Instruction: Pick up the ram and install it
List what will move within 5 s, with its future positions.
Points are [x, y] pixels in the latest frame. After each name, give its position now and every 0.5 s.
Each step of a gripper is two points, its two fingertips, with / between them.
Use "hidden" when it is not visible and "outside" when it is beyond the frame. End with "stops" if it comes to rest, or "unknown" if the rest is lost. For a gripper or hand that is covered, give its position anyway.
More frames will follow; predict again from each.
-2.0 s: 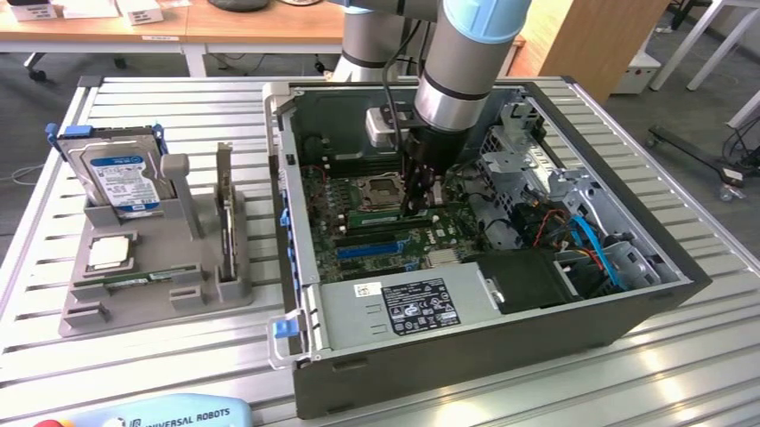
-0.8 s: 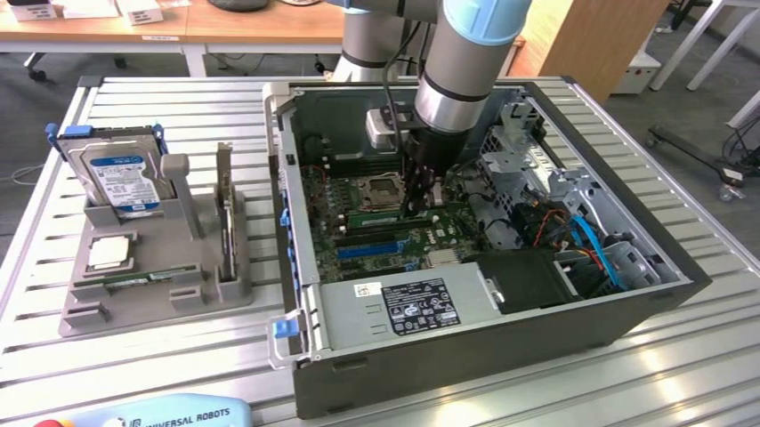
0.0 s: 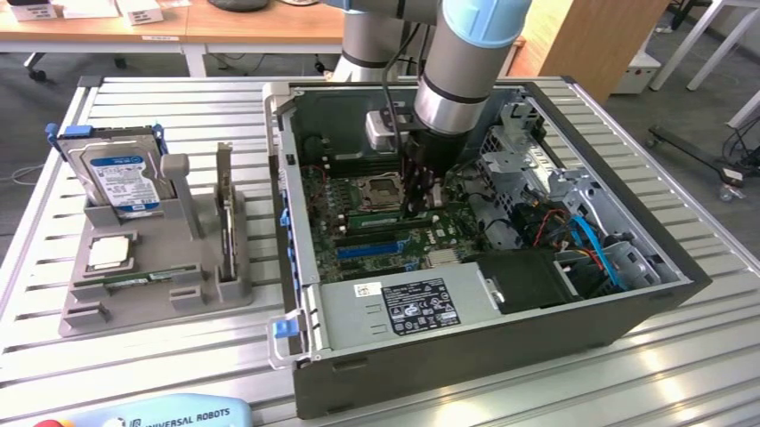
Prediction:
gripper: [408, 213]/[408, 214] [408, 214]/[408, 215] [408, 214]/[408, 215] [407, 212]/[409, 217] [406, 210]/[409, 219] [407, 209]/[410, 217] [408, 204]/[411, 213] [409, 201]/[412, 210] [410, 197]/[413, 206] [411, 193]/[414, 202] [412, 190]/[415, 198]

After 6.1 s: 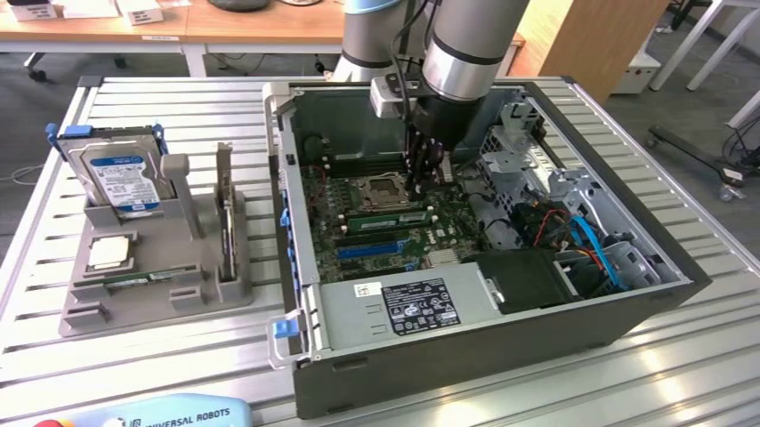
gripper: [412, 189]/[416, 198] [412, 190]/[415, 198] [414, 194]/[414, 194] [414, 194]/[414, 194] [416, 193]/[416, 193] [422, 193]/[422, 193] [428, 192]/[428, 192] [434, 192]/[434, 192] stops

